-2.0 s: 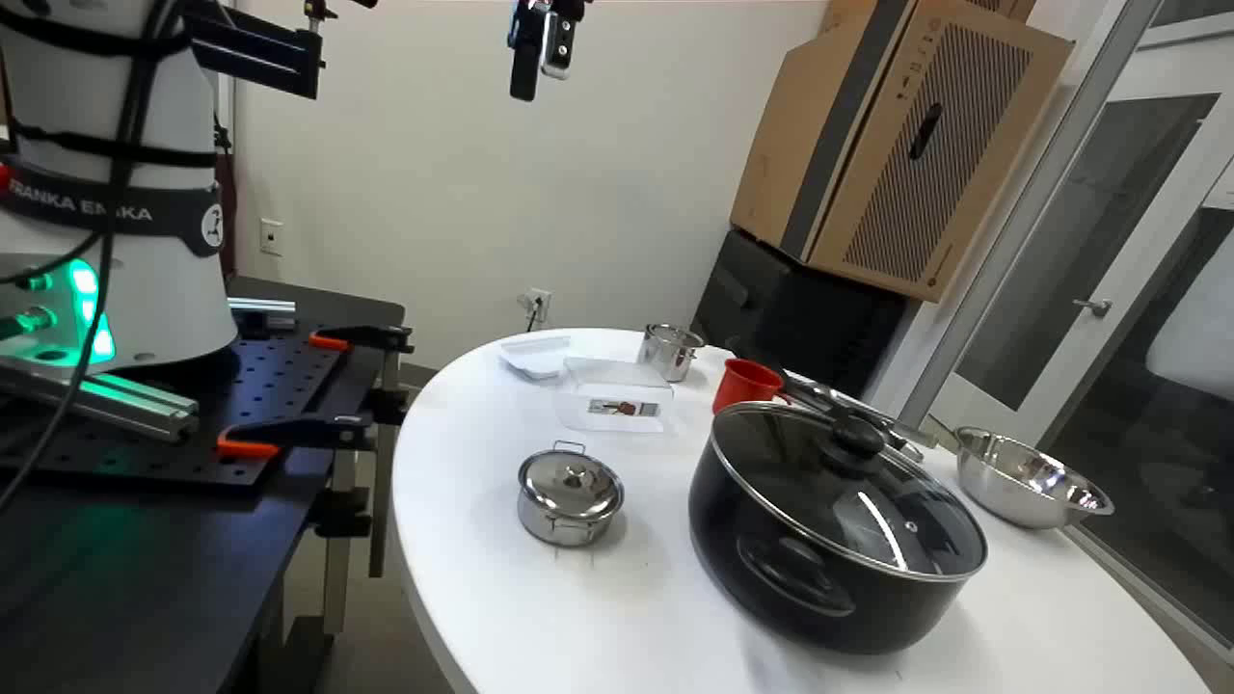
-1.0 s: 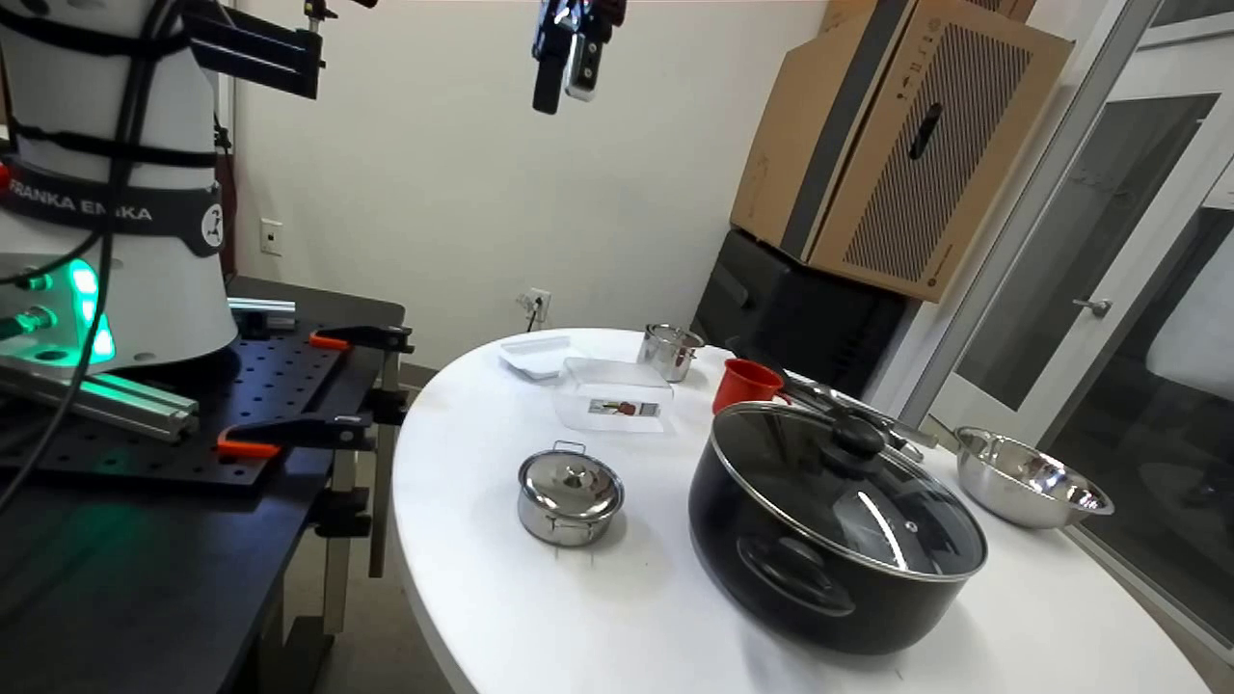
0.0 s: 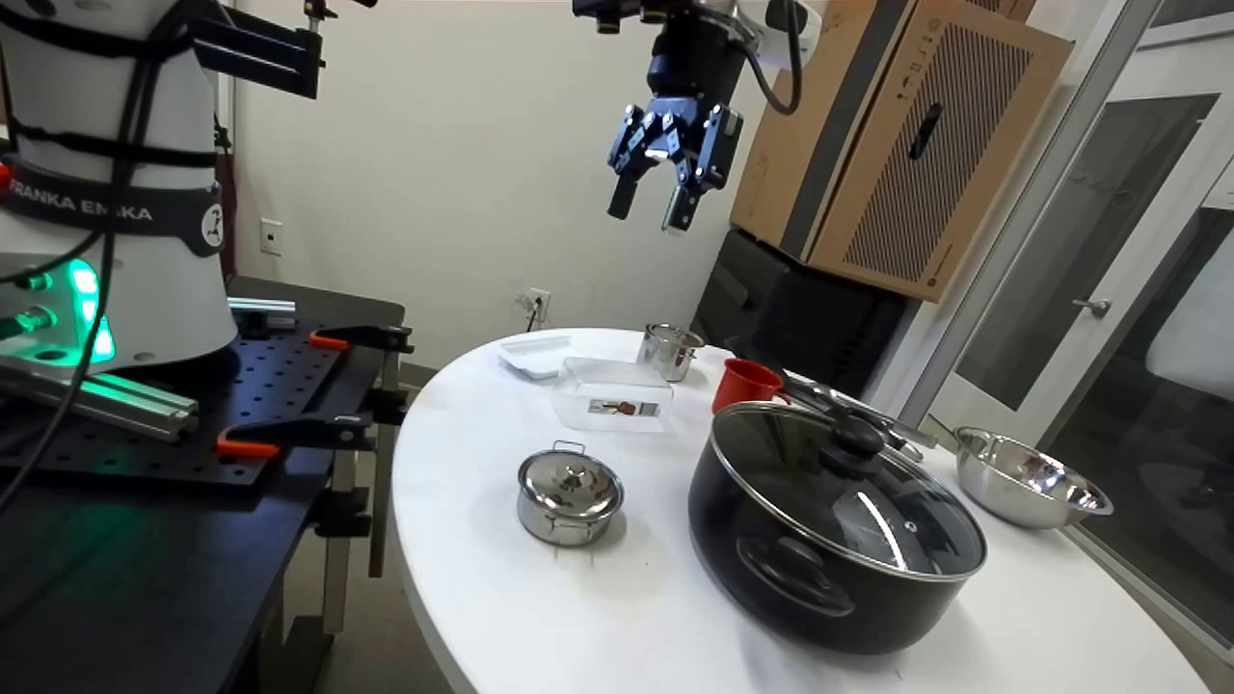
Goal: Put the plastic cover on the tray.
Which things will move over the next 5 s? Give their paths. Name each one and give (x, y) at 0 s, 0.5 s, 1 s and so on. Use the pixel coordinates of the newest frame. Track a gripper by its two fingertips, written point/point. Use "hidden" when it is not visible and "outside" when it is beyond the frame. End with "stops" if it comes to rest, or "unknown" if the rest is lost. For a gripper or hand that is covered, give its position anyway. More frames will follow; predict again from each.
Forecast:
clear plastic cover: (615, 395) (615, 395) (615, 395) (615, 395) (615, 395) (615, 396) (615, 396) (615, 397) (608, 370) (600, 341) (588, 312)
gripper: (668, 237)/(616, 222) (656, 261)/(605, 242) (633, 314)/(589, 293) (621, 362)/(587, 337) (634, 376)/(604, 351) (637, 382)/(609, 357) (633, 389)/(607, 365) (629, 396)/(604, 371) (627, 399)/(604, 377) (642, 368)/(615, 347) (614, 312)/(573, 294)

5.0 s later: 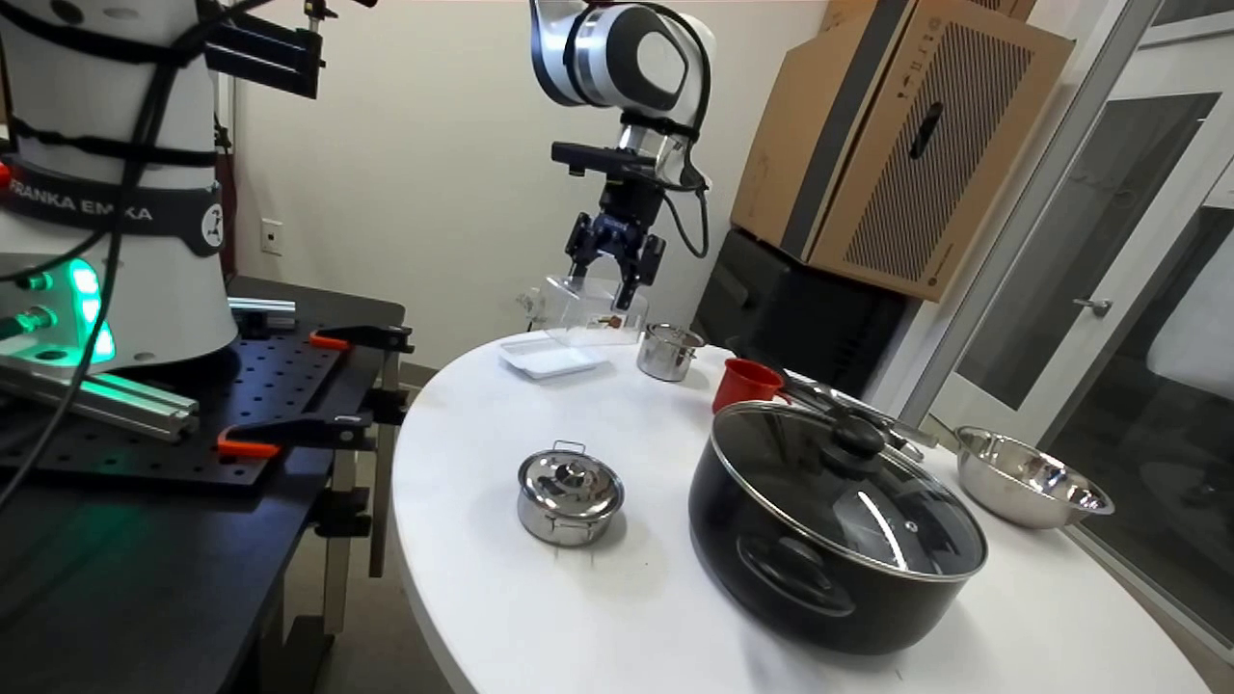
clear plastic cover: (588, 312) (549, 311) (534, 316) (540, 320) (543, 324) (547, 330) (553, 332) stops
gripper: (614, 312)/(573, 294) (578, 309)/(535, 290) (565, 314)/(522, 296) (566, 318)/(526, 300) (566, 321)/(529, 303) (572, 329)/(534, 313) (574, 330)/(536, 315) stops

